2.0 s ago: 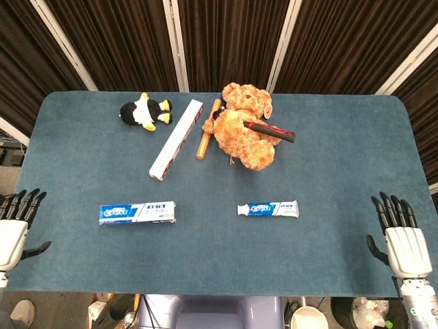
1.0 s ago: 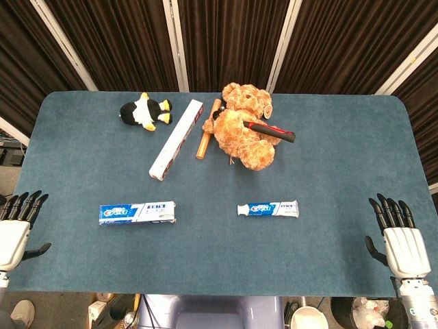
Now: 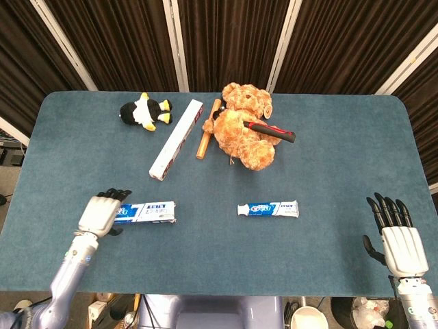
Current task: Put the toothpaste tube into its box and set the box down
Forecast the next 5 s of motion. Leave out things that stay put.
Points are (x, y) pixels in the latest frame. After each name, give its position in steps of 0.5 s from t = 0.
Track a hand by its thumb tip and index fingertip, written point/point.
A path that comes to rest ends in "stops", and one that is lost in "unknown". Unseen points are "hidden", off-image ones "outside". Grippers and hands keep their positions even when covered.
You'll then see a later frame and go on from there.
blue and white toothpaste box: (138, 213) (138, 214) (144, 208) (152, 193) (158, 179) (150, 173) (149, 176) (150, 177) (154, 178) (171, 182) (194, 181)
toothpaste tube: (268, 209) (268, 209) (268, 209) (268, 209) (268, 209) (268, 209) (268, 209) (269, 209) (274, 206) (298, 180) (324, 148)
left robot hand: (122, 230)/(131, 192) (134, 227)/(143, 199) (140, 222)/(147, 197) (148, 204)/(155, 181) (153, 191)/(161, 165) (146, 185)/(155, 161) (146, 187)/(154, 163) (147, 188)/(155, 164) (150, 189)/(158, 165) (167, 193)/(173, 168) (191, 192)/(195, 168)
right robot hand: (365, 236)/(368, 197) (365, 235)/(368, 197) (364, 235)/(368, 197) (345, 227)/(344, 190) (301, 226)/(289, 195) (283, 228)/(272, 200) (280, 219)/(268, 194) (281, 219)/(275, 200) (288, 217)/(282, 199) (315, 190)/(309, 173) (344, 159)/(338, 140)

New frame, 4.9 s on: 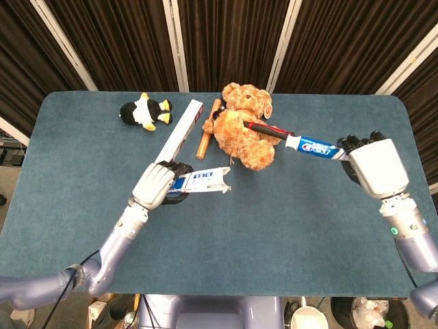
blue and white toothpaste box: (191, 182) (207, 176) (211, 173) (211, 171) (220, 173) (224, 174) (228, 174) (238, 175) (246, 175) (254, 173) (259, 173)
toothpaste tube: (324, 149) (324, 141) (313, 142) (307, 145) (292, 151) (287, 156) (287, 158) (287, 160) (289, 160) (293, 159) (293, 160)
left robot hand: (188, 193)/(192, 169) (206, 188)/(207, 164) (211, 186)/(210, 160) (211, 185)/(209, 158) (222, 186)/(220, 159) (224, 187)/(223, 160) (228, 187)/(227, 159) (236, 188)/(238, 160) (248, 190)/(246, 160) (256, 188)/(255, 158) (261, 189)/(260, 158)
right robot hand: (344, 161)/(339, 143) (344, 151)/(337, 130) (336, 152)/(325, 133) (331, 154)/(318, 138) (316, 159)/(303, 144) (307, 163)/(294, 151) (303, 166)/(290, 156) (296, 169)/(283, 161) (295, 170)/(282, 163) (299, 171)/(286, 165) (299, 172)/(286, 167)

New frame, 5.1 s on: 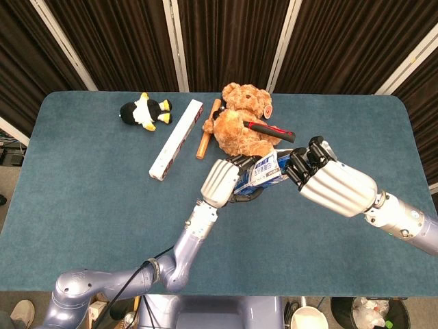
blue and white toothpaste box: (260, 173) (268, 175) (266, 172) (235, 171) (190, 176) (164, 193) (153, 210) (151, 213) stops
left robot hand: (261, 189)/(261, 158) (260, 188)/(265, 161) (257, 186)/(260, 158) (227, 186)/(229, 159) (183, 190)/(184, 164) (158, 206)/(160, 180) (147, 223)/(151, 195) (139, 231)/(143, 191) stops
right robot hand: (298, 173)/(285, 167) (291, 181)/(264, 155) (298, 174)/(272, 149) (328, 151)/(307, 120) (362, 156)/(349, 114) (362, 158)/(358, 120) (357, 162)/(352, 124) (354, 168)/(349, 130) (349, 205)/(347, 167) (350, 210)/(351, 171) (362, 239)/(362, 199)

